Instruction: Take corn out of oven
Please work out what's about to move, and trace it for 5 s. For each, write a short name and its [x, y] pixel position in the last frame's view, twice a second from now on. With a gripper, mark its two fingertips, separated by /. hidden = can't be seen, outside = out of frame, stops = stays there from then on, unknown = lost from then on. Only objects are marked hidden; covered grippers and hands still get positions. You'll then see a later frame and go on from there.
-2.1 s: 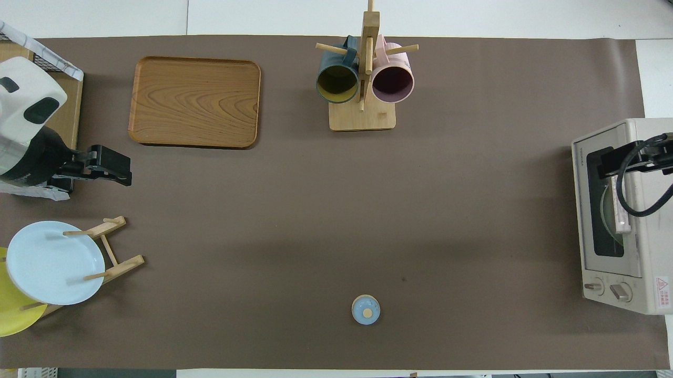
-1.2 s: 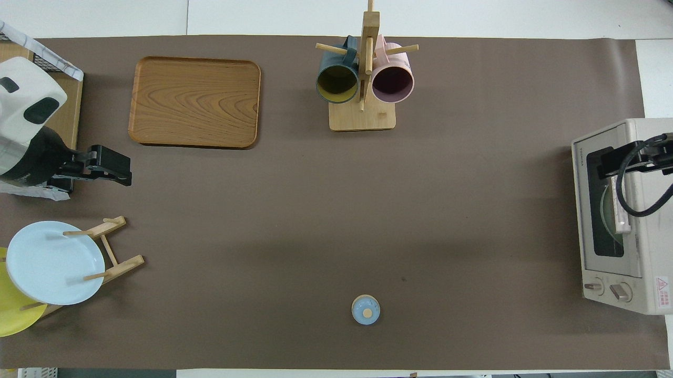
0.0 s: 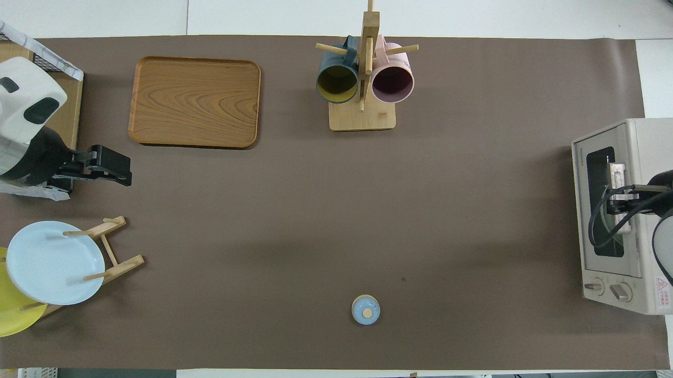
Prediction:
oven door with glass window: [604, 200] [604, 200] [604, 200] [600, 201] [562, 202] [548, 204] stops
pale green plate: [635, 207] [635, 207] [635, 207] hidden hidden [635, 207] [635, 207] [635, 207] hidden hidden [602, 202]
robot's right gripper: [613, 207]/[612, 207] [626, 210]/[626, 210] [624, 209]/[624, 209] [601, 209]/[601, 209] [534, 204]/[533, 204] [504, 204]/[504, 204] [483, 197]/[483, 197] [525, 202]/[517, 202] [566, 209]/[556, 209] [566, 209]/[557, 209] [565, 209]/[563, 209]

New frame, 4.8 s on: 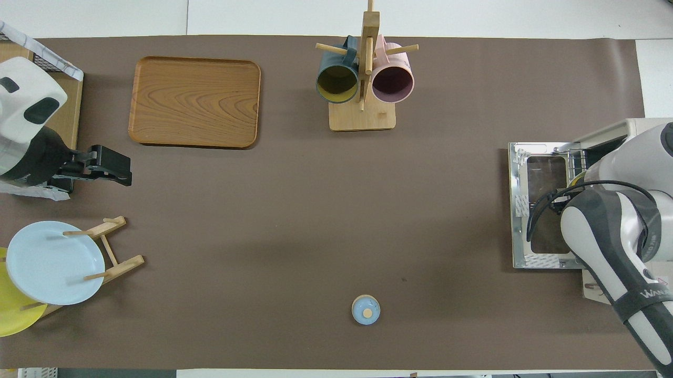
oven door with glass window: [546, 205] [546, 205] [546, 205] [546, 205] [546, 205] [546, 205] [546, 205] [546, 205] [546, 205] [547, 205] [560, 204]
pale green plate: [608, 205] [595, 198] hidden [381, 229] stops
robot's left gripper: [122, 177]/[64, 182] [122, 177]/[64, 183] [122, 177]/[64, 183] [122, 177]/[64, 183] [120, 176]/[62, 182] [117, 170]/[59, 177] [170, 174]/[115, 175] [292, 188]/[244, 189] [373, 207]/[332, 209] [395, 210]/[357, 213] [390, 213]/[353, 216]
robot's right gripper: [566, 209]/[560, 210] [538, 203]/[537, 203] [439, 206]/[438, 206] [348, 224]/[347, 223] [345, 221]/[338, 220] [388, 192]/[378, 191] [462, 196]/[462, 196] [494, 201]/[494, 201] [505, 208]/[505, 208] [510, 208]/[509, 208] [578, 203]/[577, 203]

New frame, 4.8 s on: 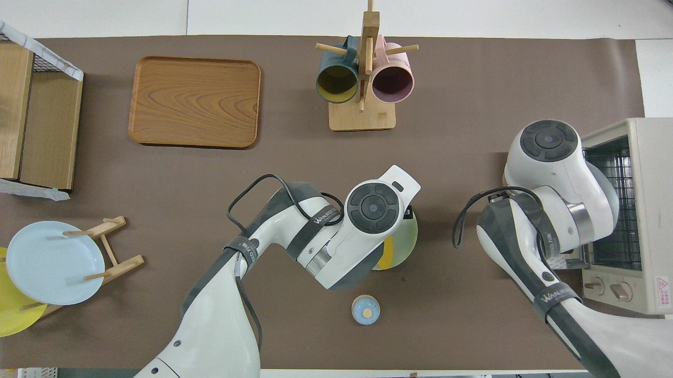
oven door with glass window: [547, 205] [590, 201] [604, 200] stops
yellow corn cob: [381, 230] [378, 231] [376, 231] [313, 185] [245, 132] [206, 98] [206, 93] stops
robot's left gripper: [392, 211]/[354, 214] [386, 214]/[357, 216] [381, 211]/[360, 212] [314, 154]/[292, 158] [225, 105]/[202, 108] [210, 80]/[189, 83] [212, 76]/[192, 78] [209, 69]/[171, 72] [156, 102]/[106, 107] [130, 177]/[73, 182] [130, 176]/[73, 183]
robot's right gripper: [546, 205]/[546, 205] [617, 202]/[617, 203] [626, 205]/[626, 205] [641, 195]/[640, 195] [659, 189]/[620, 195] [669, 179]/[610, 188] outside/[614, 189] outside/[615, 187] outside/[615, 188] outside/[617, 186] [669, 177]/[611, 185]

